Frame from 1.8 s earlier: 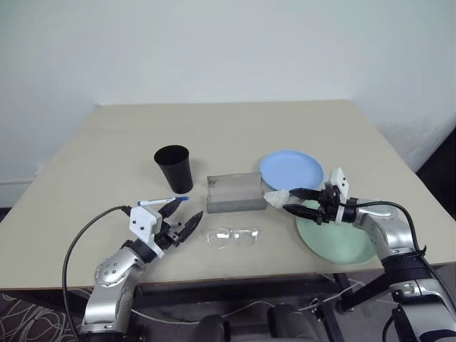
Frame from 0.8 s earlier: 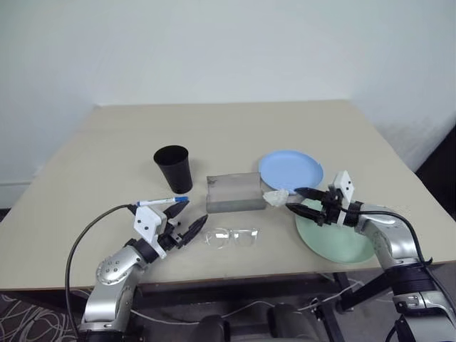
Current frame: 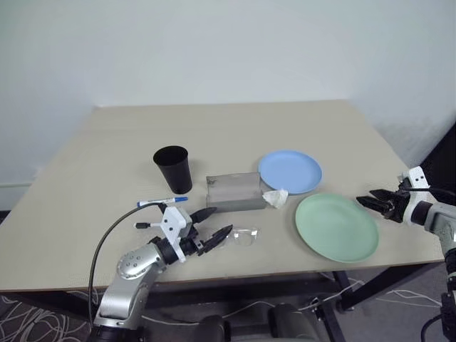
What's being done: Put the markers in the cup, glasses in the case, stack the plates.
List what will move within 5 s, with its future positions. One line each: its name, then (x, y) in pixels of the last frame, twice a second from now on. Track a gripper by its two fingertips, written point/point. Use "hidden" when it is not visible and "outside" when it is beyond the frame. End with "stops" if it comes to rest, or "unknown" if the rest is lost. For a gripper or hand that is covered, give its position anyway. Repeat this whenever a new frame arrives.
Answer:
green plate: (337, 227) (337, 227) (336, 229) (320, 205) (302, 171) (293, 159) (291, 170) stops
crumpled white tissue: (276, 198) (276, 198) (276, 198) (276, 198) (276, 198) (276, 198) (276, 198) (276, 198) (276, 199) (281, 191) (286, 183)
right gripper: (369, 191)/(356, 198) (364, 202)/(351, 209) (358, 207)/(351, 211) (342, 183)/(339, 185) (330, 155)/(327, 157) (320, 145)/(314, 149) (303, 157)/(294, 167) (284, 185)/(276, 199) (280, 192)/(276, 197) (281, 189)/(276, 197) (281, 185)/(276, 197)

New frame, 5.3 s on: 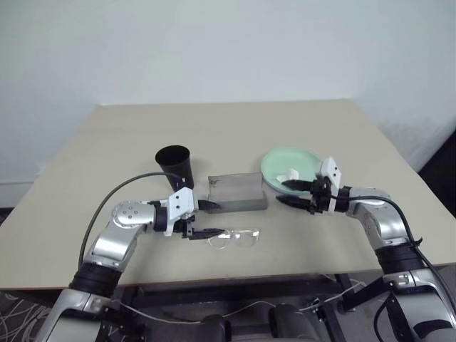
clear glasses: (232, 237) (232, 237) (233, 235) (235, 232) (234, 230) (234, 230) (233, 230) (234, 225) (238, 212) (237, 200) (237, 192)
left gripper: (221, 207)/(225, 231) (235, 217)/(231, 242) (241, 222)/(237, 241) (239, 224)/(237, 233) (237, 218)/(235, 227) (233, 221)/(231, 230) (236, 221)/(233, 228) (237, 218)/(235, 222) (238, 206)/(237, 211) (237, 195)/(236, 199) (237, 187)/(236, 192)
right gripper: (281, 183)/(276, 197) (277, 197)/(272, 213) (277, 201)/(272, 216) (276, 200)/(271, 215) (276, 199)/(271, 214) (277, 197)/(272, 212) (278, 197)/(272, 213) (277, 198)/(272, 212) (280, 195)/(274, 210) (284, 192)/(277, 206) (288, 189)/(280, 202)

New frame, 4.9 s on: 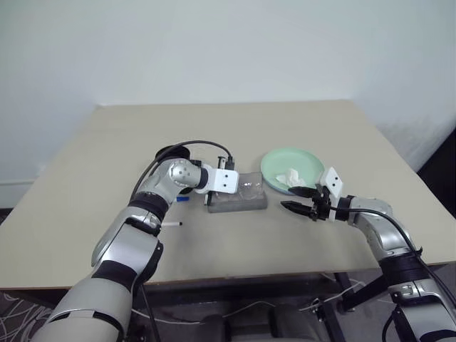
black-capped marker: (158, 224) (158, 224) (158, 224) (158, 224) (158, 224) (158, 224) (158, 224) (166, 221) (174, 218) (193, 198) (187, 153)
left gripper: (236, 186)/(235, 190) (238, 182)/(237, 190) (239, 177)/(237, 187) (240, 172)/(238, 185) (218, 184)/(215, 200) (197, 196)/(193, 214) (175, 209)/(170, 229) (178, 211)/(174, 225) (182, 212)/(179, 220) (198, 194)/(198, 199) (190, 147)/(192, 152)
right gripper: (288, 189)/(280, 202) (287, 188)/(279, 202) (285, 188)/(278, 201) (284, 187)/(277, 200) (283, 186)/(276, 200) (282, 186)/(275, 200) stops

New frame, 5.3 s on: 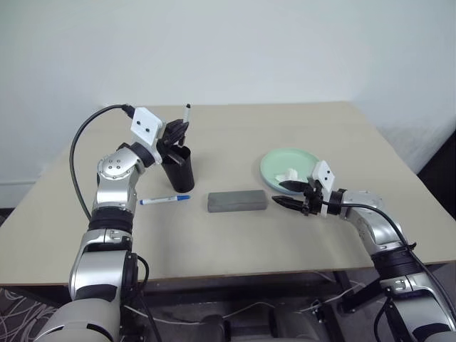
black-capped marker: (184, 126) (178, 130) (174, 135) hidden hidden (182, 172) (182, 172) (182, 172) (182, 172) hidden (182, 172)
blue-capped marker: (163, 201) (163, 201) (163, 201) (163, 201) (163, 201) (163, 201) (163, 201) (164, 203) (164, 209) (183, 173) (171, 99)
left gripper: (185, 120)/(189, 123) (178, 123)/(182, 126) (172, 129)/(178, 130) (167, 125)/(185, 132) (155, 142)/(170, 159) (147, 171)/(151, 194) (152, 187)/(156, 208) (161, 196)/(164, 213) (163, 205)/(165, 215) (182, 174)/(184, 180) (171, 103)/(177, 107)

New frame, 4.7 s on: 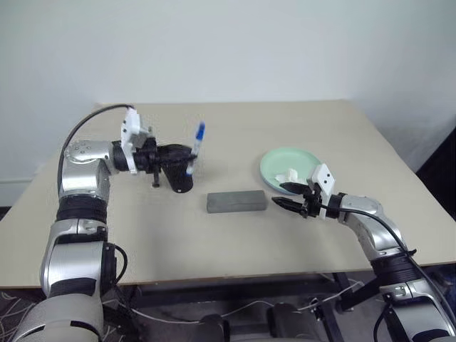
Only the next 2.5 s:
blue-capped marker: (195, 148) (171, 108) (173, 128) (177, 146) (181, 164) (183, 172)
left gripper: (195, 151)/(197, 157) (171, 111)/(177, 115) (171, 130)/(179, 135) (174, 144)/(185, 156) (176, 158)/(191, 177) (180, 173)/(197, 192)

